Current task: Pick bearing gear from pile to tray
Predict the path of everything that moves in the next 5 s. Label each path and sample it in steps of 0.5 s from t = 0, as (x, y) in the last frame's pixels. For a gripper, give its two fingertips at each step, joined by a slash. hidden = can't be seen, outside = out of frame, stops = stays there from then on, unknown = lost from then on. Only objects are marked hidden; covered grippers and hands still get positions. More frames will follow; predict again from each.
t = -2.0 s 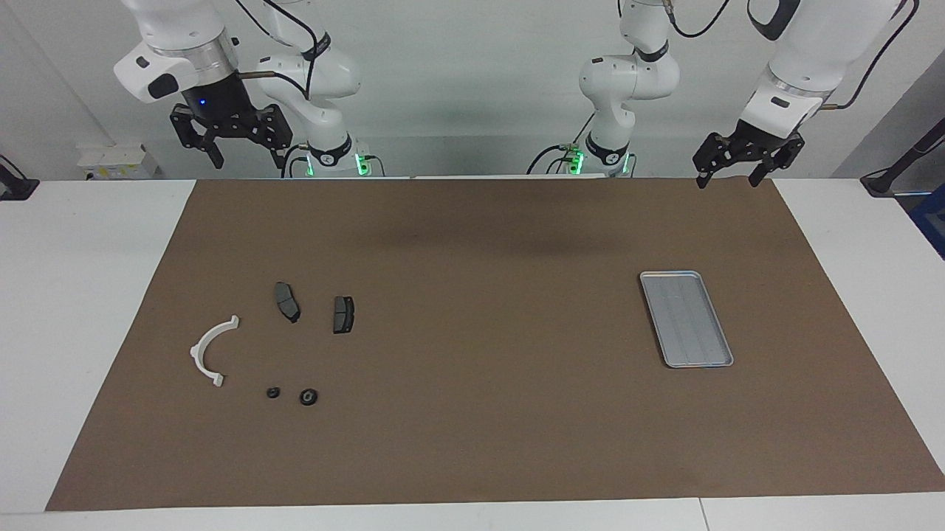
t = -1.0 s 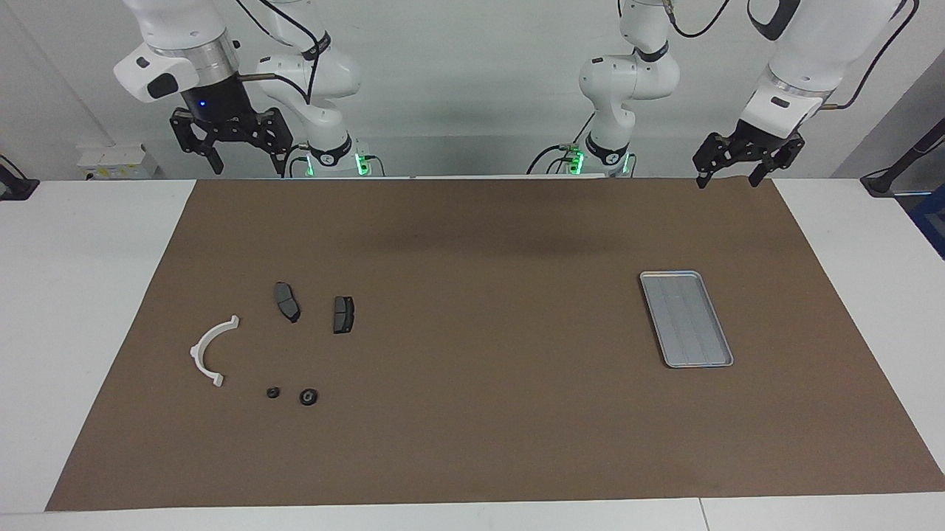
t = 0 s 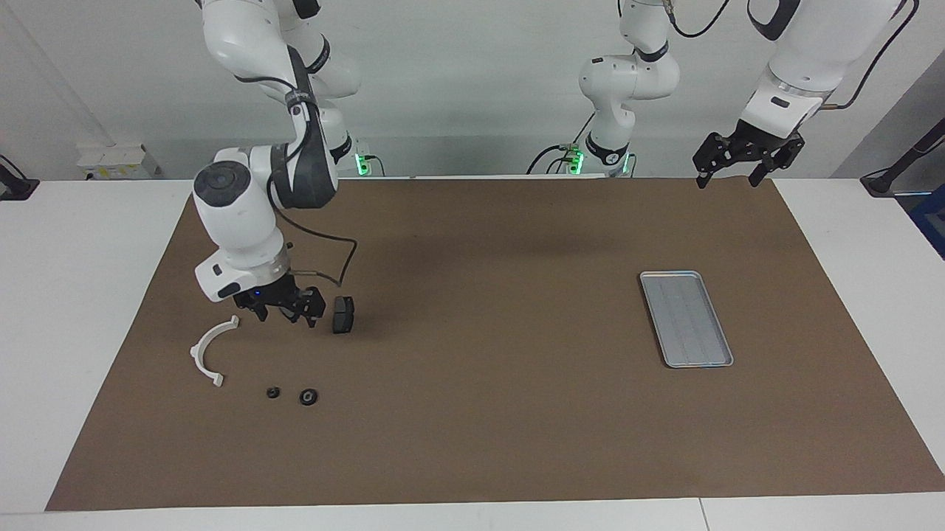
larger black bearing gear: (309, 397) (309, 397) (309, 397) (309, 397) (310, 386) (325, 322) (429, 231) (506, 251) (518, 285) (515, 294) (514, 299)
robot's right gripper: (266, 319)/(311, 325) (285, 369)/(325, 382) (287, 386)/(325, 401) (298, 395)/(318, 405) (300, 393)/(314, 399) (300, 327)/(317, 332) (416, 230)/(433, 236) (498, 250)/(511, 257) (509, 285)/(521, 292) (509, 300)/(521, 307) (494, 294)/(519, 310)

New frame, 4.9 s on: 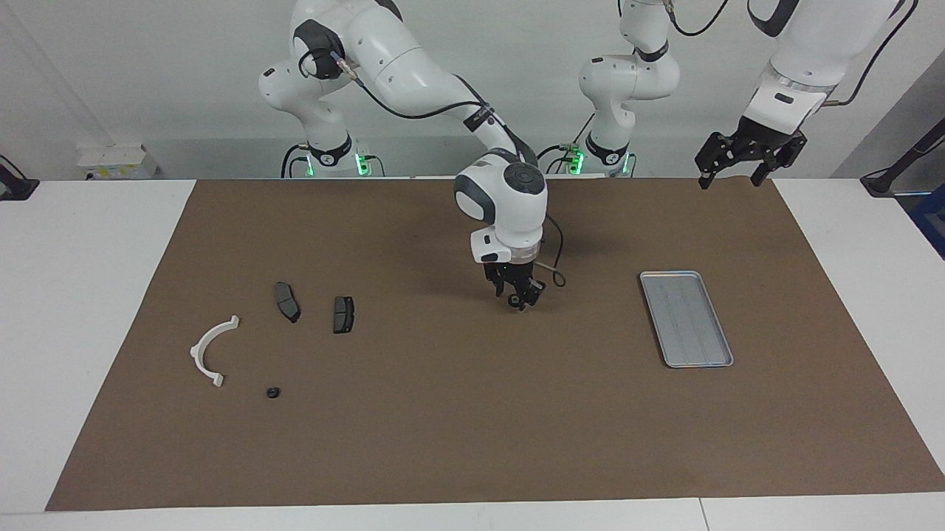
larger black bearing gear: (514, 299) (514, 299) (514, 299) (514, 299) (514, 299) (514, 299) (513, 299) (563, 308) (684, 300) (710, 295) (684, 292)
smaller black bearing gear: (273, 392) (273, 392) (273, 392) (273, 392) (273, 392) (273, 392) (273, 392) (273, 392) (286, 340) (371, 268) (478, 242)
robot's left gripper: (707, 185)/(755, 182) (681, 207)/(727, 201) (558, 267)/(599, 257) (509, 308)/(545, 295) (498, 308)/(533, 296) (500, 308)/(533, 296) (502, 306)/(523, 298) (548, 314)/(562, 310) (708, 295)/(725, 293) (701, 302)/(716, 300) (680, 296)/(694, 294)
robot's right gripper: (501, 297)/(521, 309) (391, 284)/(431, 305) (263, 323)/(307, 338) (252, 373)/(294, 386) (248, 389)/(284, 401) (262, 391)/(291, 401) (264, 393)/(285, 401) (268, 395)/(277, 399) (269, 353)/(280, 357) (350, 253)/(362, 256) (479, 240)/(489, 244)

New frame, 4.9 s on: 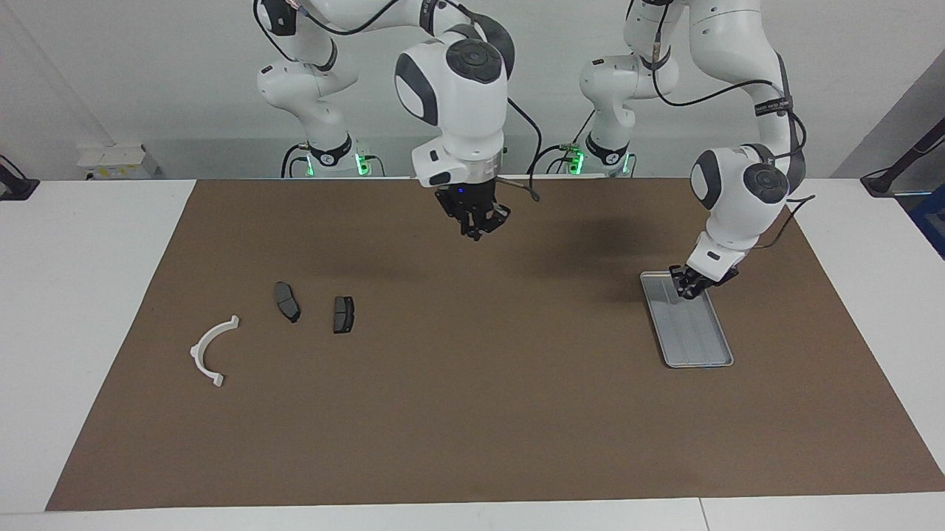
smaller black bearing gear: (474, 235) (495, 272) (501, 291) (501, 294) (501, 294) (501, 294) (501, 294) (501, 294) (501, 294) (501, 294) (562, 299)
robot's left gripper: (682, 295)/(697, 294) (672, 296)/(685, 294) (667, 297)/(681, 295) (663, 297)/(682, 295) (623, 299)/(662, 292) (503, 275)/(539, 263) (493, 300)/(527, 288) (488, 303)/(520, 292) (485, 301)/(510, 292) (490, 301)/(508, 294) (539, 310)/(549, 307)
robot's right gripper: (464, 234)/(474, 238) (489, 273)/(498, 277) (495, 295)/(504, 299) (491, 294)/(507, 302) (453, 294)/(488, 315) (320, 296)/(369, 304) (250, 304)/(301, 308) (233, 301)/(284, 305) (218, 241)/(274, 242) (224, 178)/(279, 178) (226, 182)/(280, 183)

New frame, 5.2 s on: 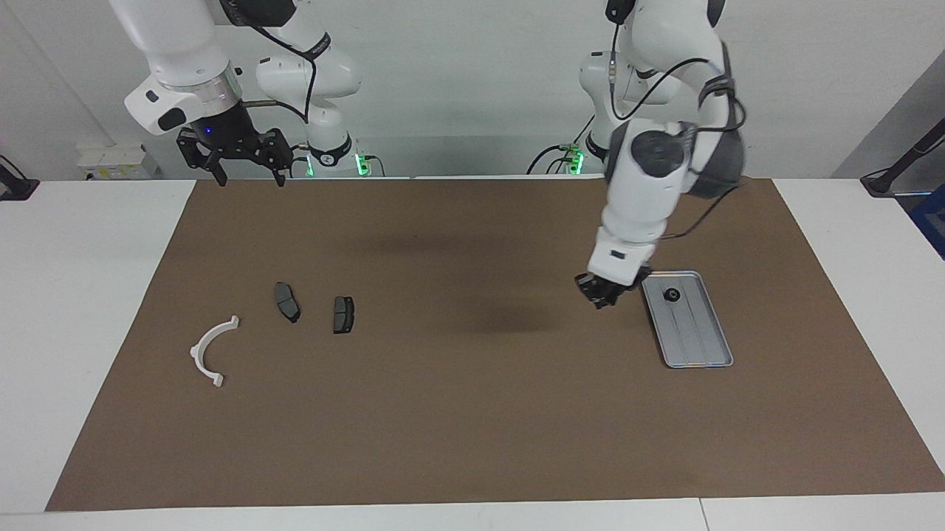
smaller black bearing gear: (600, 302) (668, 321) (698, 333) (690, 335) stops
robot's left gripper: (601, 306)/(612, 303) (734, 324)/(745, 323) (696, 338)/(706, 337) (687, 340)/(698, 338) (699, 328)/(739, 321) (747, 251)/(792, 242) (715, 199)/(761, 193) (702, 175)/(747, 169) (691, 175)/(737, 171) stops

